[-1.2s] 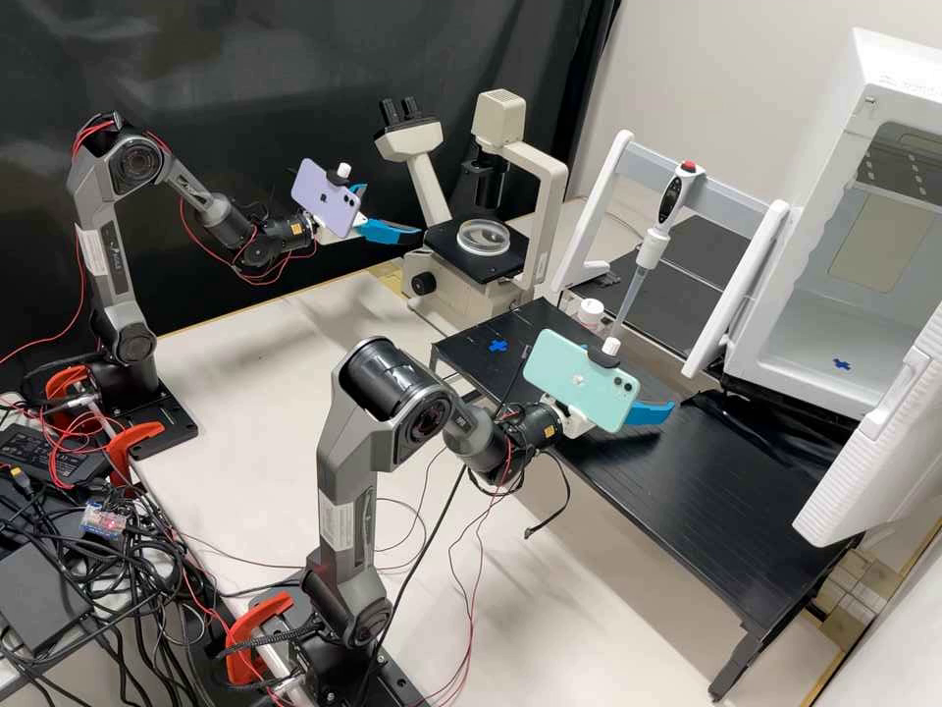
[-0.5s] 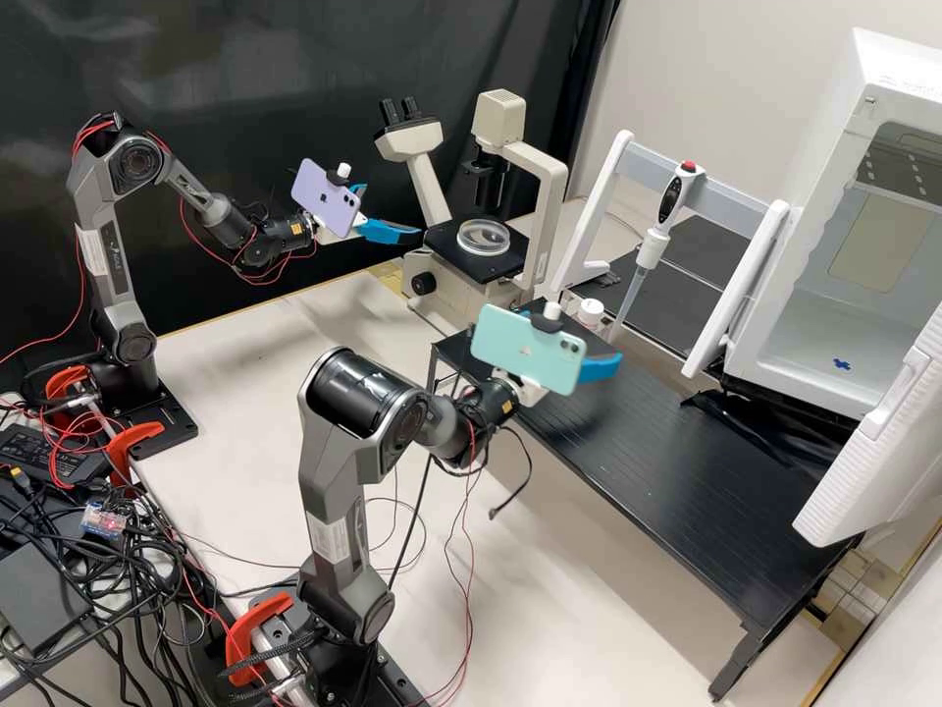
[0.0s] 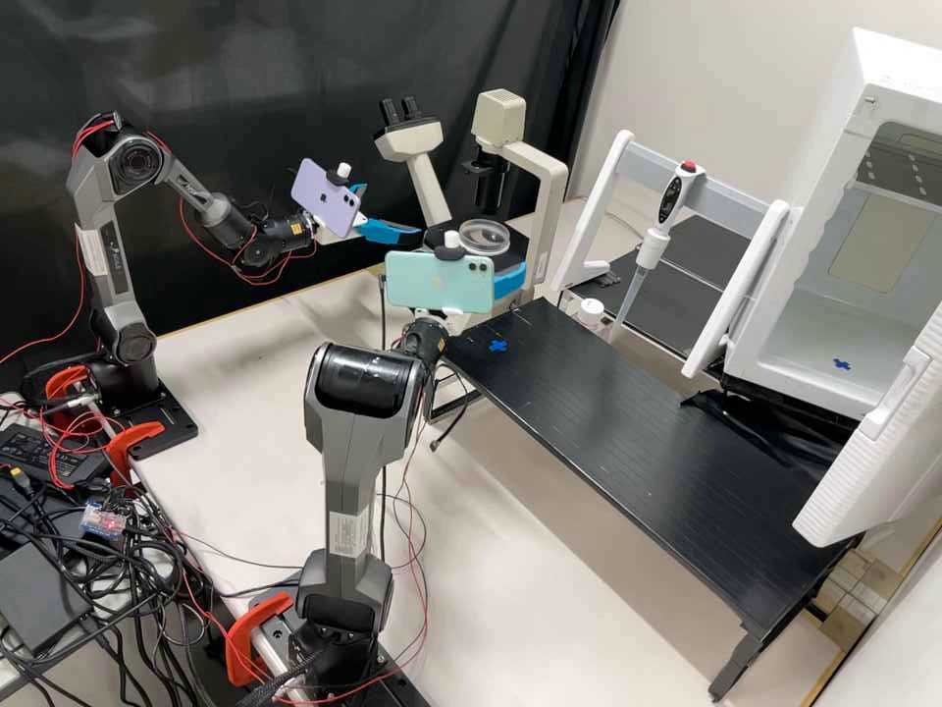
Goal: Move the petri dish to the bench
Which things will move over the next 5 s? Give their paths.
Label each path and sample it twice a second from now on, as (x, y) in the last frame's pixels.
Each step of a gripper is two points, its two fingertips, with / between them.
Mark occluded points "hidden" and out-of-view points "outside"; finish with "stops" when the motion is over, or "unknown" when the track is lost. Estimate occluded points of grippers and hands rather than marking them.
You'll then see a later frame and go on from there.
clear petri dish: (483, 236) (483, 236) (483, 236) (483, 236) hidden hidden hidden hidden hidden (487, 330) (498, 339)
robot's right gripper: (527, 269)/(433, 254) (512, 223)/(422, 219) (529, 213)/(445, 208) (532, 237)/(451, 223) (505, 260)/(468, 250) (503, 267)/(467, 257) (507, 270)/(471, 259) (502, 270)/(464, 259) (474, 269)/(433, 260) (506, 330)/(463, 317) (520, 356)/(476, 339)

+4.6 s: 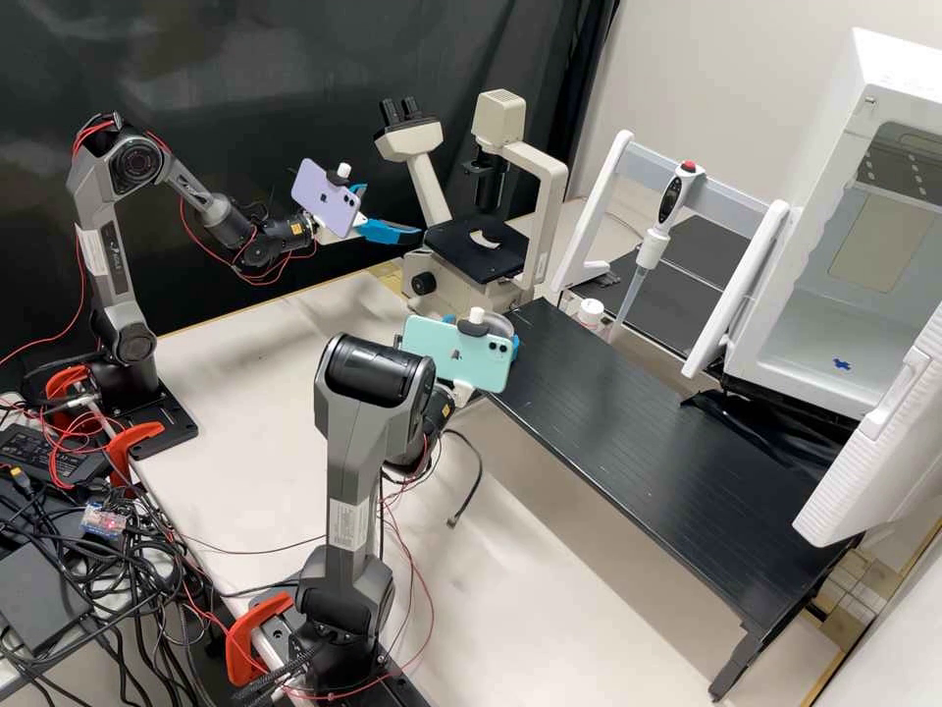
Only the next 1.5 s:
clear petri dish: (487, 330) (500, 342) (511, 336) (511, 336)
robot's right gripper: (509, 338)/(466, 324) (522, 358)/(479, 341) (554, 359)/(465, 323) (556, 366)/(466, 328)

